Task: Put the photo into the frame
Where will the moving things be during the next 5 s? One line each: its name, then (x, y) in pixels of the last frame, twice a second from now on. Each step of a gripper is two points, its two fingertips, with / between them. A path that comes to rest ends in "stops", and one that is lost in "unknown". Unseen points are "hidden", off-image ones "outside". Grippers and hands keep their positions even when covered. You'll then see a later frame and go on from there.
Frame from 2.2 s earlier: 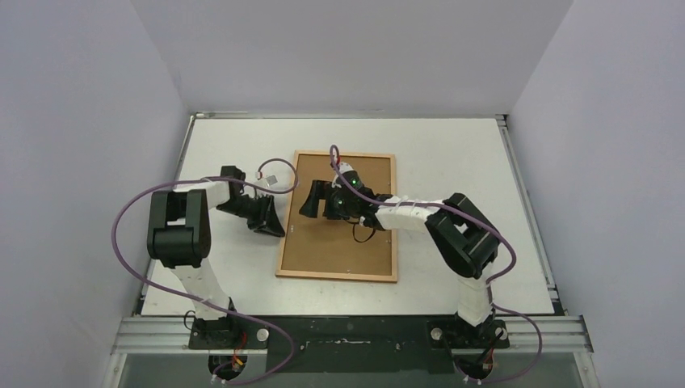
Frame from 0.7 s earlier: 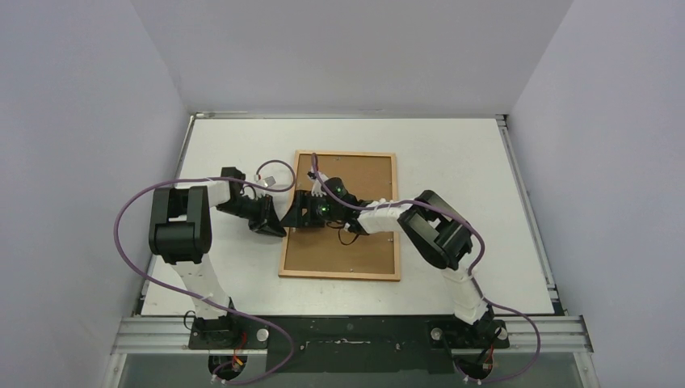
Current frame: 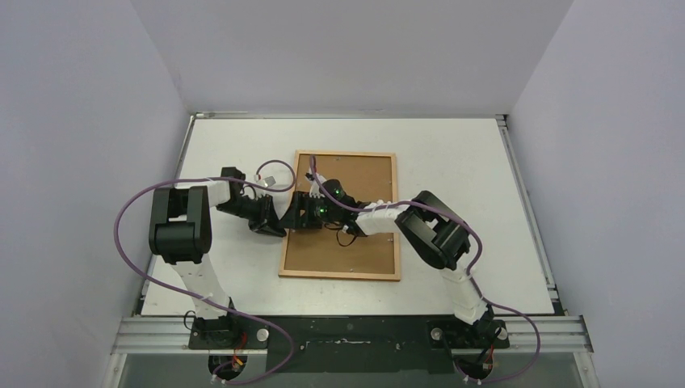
wooden picture frame: (342, 215) (346, 215) (349, 215) (351, 214) (351, 214) (352, 215) (355, 219) (356, 221) (359, 230) (359, 243) (359, 243)
robot's left gripper: (285, 234)/(287, 233) (285, 234)/(287, 233) (285, 234)/(287, 233) (293, 238)/(295, 237) (288, 183)/(293, 181) (296, 190)/(300, 188) (300, 195)/(302, 194) (300, 200)/(302, 199) (303, 208)/(305, 207) (302, 218)/(304, 218) (302, 219)/(304, 219)
robot's right gripper: (278, 226)/(292, 226) (275, 229)/(289, 228) (299, 204)/(317, 204) (349, 180)/(369, 184) (323, 174)/(345, 177) (365, 159)/(389, 166) (335, 132)/(360, 135) (344, 147)/(367, 149) (349, 157)/(371, 158) (350, 160)/(374, 163) (313, 194)/(333, 198)

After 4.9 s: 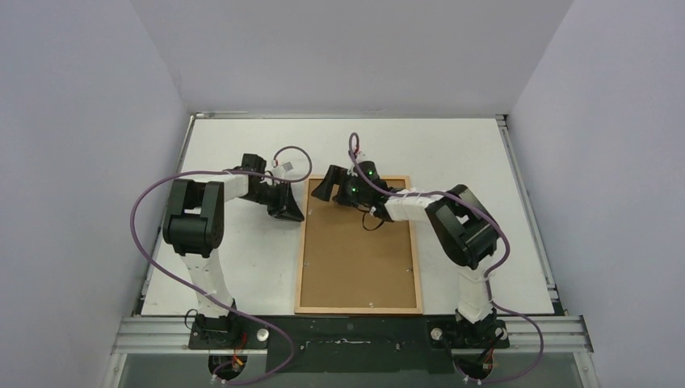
wooden picture frame: (359, 243) (359, 243) (359, 243) (358, 243) (357, 243) (357, 243) (356, 243) (356, 243) (355, 243) (354, 238) (355, 228)
robot's left gripper: (302, 219)/(304, 219) (302, 219)/(303, 218) (302, 219)/(303, 218) (301, 219)/(302, 218) (301, 219)/(302, 218) (300, 218)/(302, 218) (300, 218)/(301, 218) (289, 210)/(292, 208) (288, 223)/(292, 222) (293, 232)/(295, 232) (296, 245)/(300, 245)
robot's right gripper: (313, 193)/(333, 197) (302, 201)/(319, 206) (296, 207)/(313, 211) (292, 206)/(309, 210) (292, 207)/(309, 210) (289, 206)/(307, 210) (288, 206)/(307, 210) (318, 179)/(341, 183) (384, 175)/(409, 185) (372, 162)/(394, 173) (327, 145)/(349, 153)

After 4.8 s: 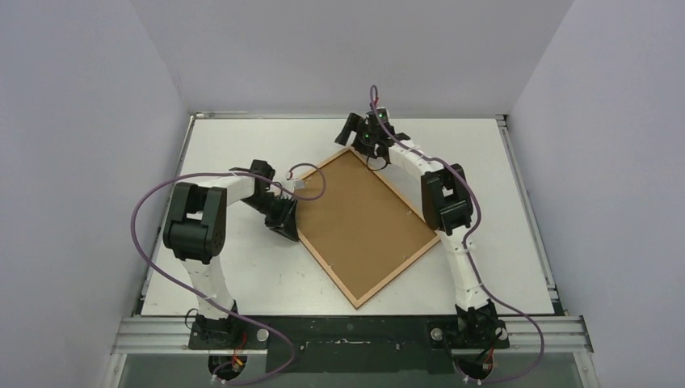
robot's left gripper: (296, 238)/(299, 238) (286, 212)/(291, 212) (277, 194)/(282, 195) (279, 196)/(282, 196) (278, 205)/(281, 205) (276, 207)/(279, 207) (275, 216)/(277, 216) (274, 229)/(277, 229) (275, 226)/(279, 225) stops
robot's right gripper: (335, 142)/(357, 152) (332, 152)/(356, 158) (401, 189)/(426, 201) (405, 227)/(428, 243) (406, 224)/(430, 239) (421, 231)/(445, 248) (411, 213)/(434, 230) (408, 166)/(432, 180) (332, 186)/(357, 192) (288, 215)/(310, 218) (278, 216)/(299, 220)

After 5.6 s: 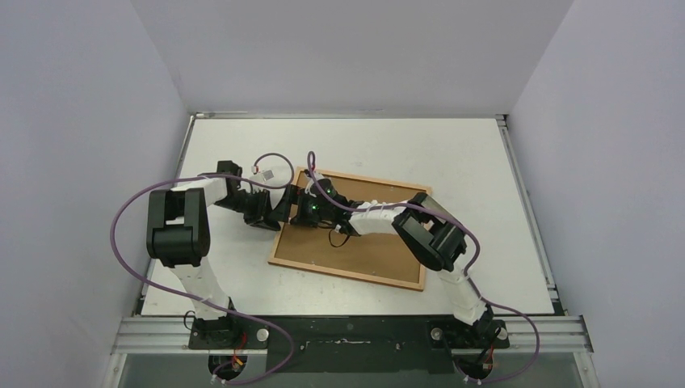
robot's left gripper: (279, 228)/(281, 228) (279, 228)/(281, 228) (280, 228)/(281, 228) (280, 228)/(281, 228) (280, 228)/(282, 228) (281, 229)/(282, 228) (281, 229)/(282, 228) (279, 228)/(281, 228) (255, 196)/(270, 198) (256, 178)/(277, 201) (289, 236)/(293, 268)
robot's right gripper: (269, 218)/(290, 222) (265, 218)/(287, 221) (269, 220)/(290, 221) (276, 218)/(298, 218) (273, 220)/(295, 219) (269, 219)/(291, 218) (267, 220)/(288, 218) (278, 214)/(300, 211) (375, 184)/(403, 188) (420, 206)/(448, 217) (417, 207)/(430, 212)

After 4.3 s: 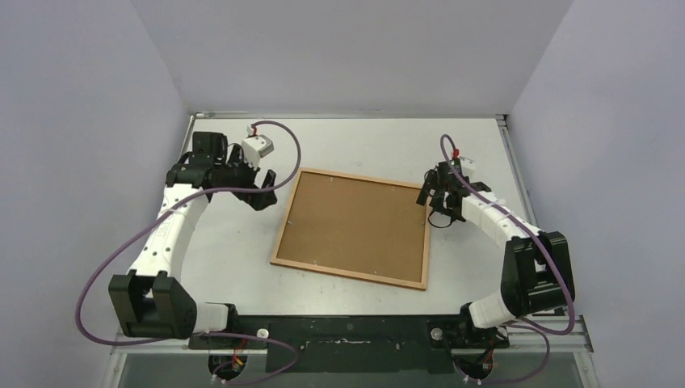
wooden picture frame: (356, 226) (356, 226) (354, 226) (353, 226) (353, 226) (353, 223) (349, 217) (338, 210) stops
robot's left gripper: (255, 182)/(277, 200) (286, 212)/(295, 243) (294, 251)/(294, 275) (302, 259)/(302, 273) (306, 264)/(305, 270) (304, 262)/(304, 268) (293, 248)/(293, 254) (282, 236)/(283, 241) (281, 227)/(281, 229) (274, 248)/(274, 256) (278, 250)/(278, 254)
robot's right gripper: (424, 203)/(452, 214) (416, 206)/(437, 215) (420, 208)/(428, 211) (417, 187)/(425, 190) (414, 195)/(432, 202) (398, 197)/(426, 200) (380, 207)/(402, 189) (366, 243)/(378, 210) (355, 289)/(355, 252) (355, 271)/(362, 236) (357, 257)/(370, 222)

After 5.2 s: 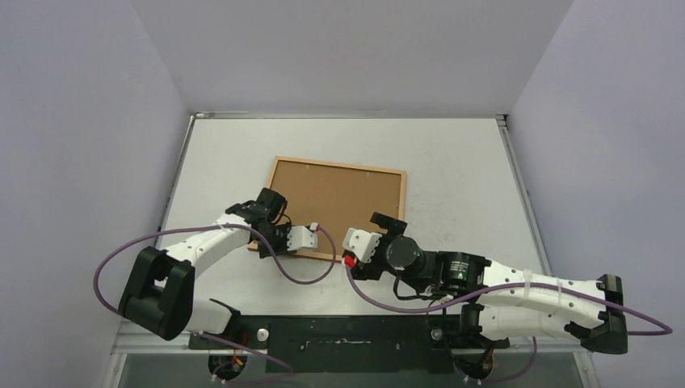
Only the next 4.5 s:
robot's left gripper: (279, 249)/(279, 255) (280, 245)/(280, 258) (280, 246)/(280, 251) (278, 248)/(277, 253) (274, 250)/(274, 255) (275, 245)/(274, 249) (274, 248)/(274, 252) (274, 261)/(273, 270) (275, 261)/(275, 262) (276, 243)/(276, 245)
robot's right gripper: (358, 252)/(373, 219) (356, 252)/(371, 218) (356, 251)/(370, 217) (365, 253)/(374, 220) (369, 274)/(369, 241) (369, 274)/(366, 245) (357, 272)/(354, 245) (354, 281)/(355, 254) (358, 281)/(366, 255) (356, 283)/(359, 258)

